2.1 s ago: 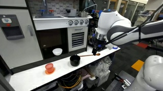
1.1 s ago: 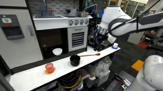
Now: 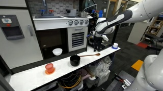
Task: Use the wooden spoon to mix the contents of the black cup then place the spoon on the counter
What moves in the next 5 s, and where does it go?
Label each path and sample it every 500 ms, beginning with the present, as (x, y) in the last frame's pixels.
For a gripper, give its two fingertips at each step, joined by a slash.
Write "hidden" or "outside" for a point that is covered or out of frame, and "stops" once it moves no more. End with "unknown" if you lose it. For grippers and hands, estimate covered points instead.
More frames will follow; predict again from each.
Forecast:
gripper: (94, 48)/(95, 51) (93, 48)/(94, 51) (91, 49)/(93, 53) (91, 50)/(92, 54) (92, 52)/(93, 55) (90, 51)/(92, 55) (88, 51)/(91, 55) (88, 52)/(90, 56) (88, 52)/(91, 56) (89, 52)/(91, 56) (89, 53)/(91, 57)

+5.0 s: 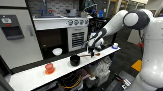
gripper: (89, 53)/(91, 57) (89, 54)/(92, 58) (90, 54)/(92, 58) (91, 54)/(93, 58) (92, 54)/(94, 58) (92, 55)/(94, 58) (91, 56)/(93, 59) (91, 56)/(93, 60) (90, 57)/(92, 61) (89, 56)/(91, 60) (87, 57)/(90, 61)

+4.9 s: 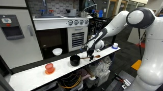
wooden spoon: (90, 57) (90, 57) (90, 57) (90, 57) (90, 57) (90, 57) (90, 57) (90, 57) (90, 57) (90, 56) (89, 52)
gripper: (87, 57)/(90, 61) (87, 57)/(90, 61) (88, 55)/(91, 60) (88, 55)/(91, 59) (88, 55)/(91, 60) (88, 55)/(91, 60) (88, 56)/(90, 60) (87, 56)/(89, 59) (87, 57)/(88, 58) (88, 56)/(88, 57) (87, 52)/(87, 53)

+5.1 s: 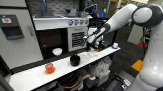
wooden spoon: (89, 51) (90, 49) (89, 48) (86, 45) (83, 43) (81, 42) (80, 42) (80, 41) (78, 39) (76, 36) (76, 37)
gripper: (87, 51)/(88, 52) (89, 49)/(89, 50) (88, 47)/(88, 48) (84, 44)/(84, 45) (81, 43)/(81, 43) (79, 41)/(80, 41) (79, 41)/(79, 41) (79, 41)/(79, 41) (77, 38)/(77, 38) (75, 34)/(76, 35) (75, 36)/(76, 36)

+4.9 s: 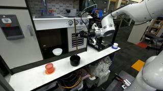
wooden spoon: (76, 37) (76, 40) (75, 42) (75, 43) (75, 42) (75, 42) (75, 42) (75, 42) (75, 42) (75, 43) (74, 46)
gripper: (75, 35)/(76, 36) (75, 38)/(75, 39) (75, 42)/(75, 43) (75, 41)/(75, 42) (74, 41)/(75, 42) (74, 41)/(75, 42) (74, 41)/(75, 42) (74, 41)/(75, 42) (74, 41)/(75, 42) (74, 41)/(75, 42) (74, 44)/(74, 45)

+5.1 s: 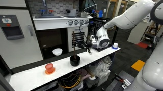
wooden spoon: (74, 46) (73, 44) (72, 46) (71, 49) (70, 51) (70, 52) (71, 53) (74, 52) (75, 54) stops
gripper: (74, 45)/(74, 46) (73, 42)/(73, 43) (72, 45)/(72, 45) (71, 47)/(71, 48) (70, 50)/(70, 51) (69, 52)/(69, 52) (70, 53)/(70, 54) (74, 51)/(74, 52) (75, 52)/(75, 52) (75, 54)/(75, 55) (75, 53)/(75, 54)

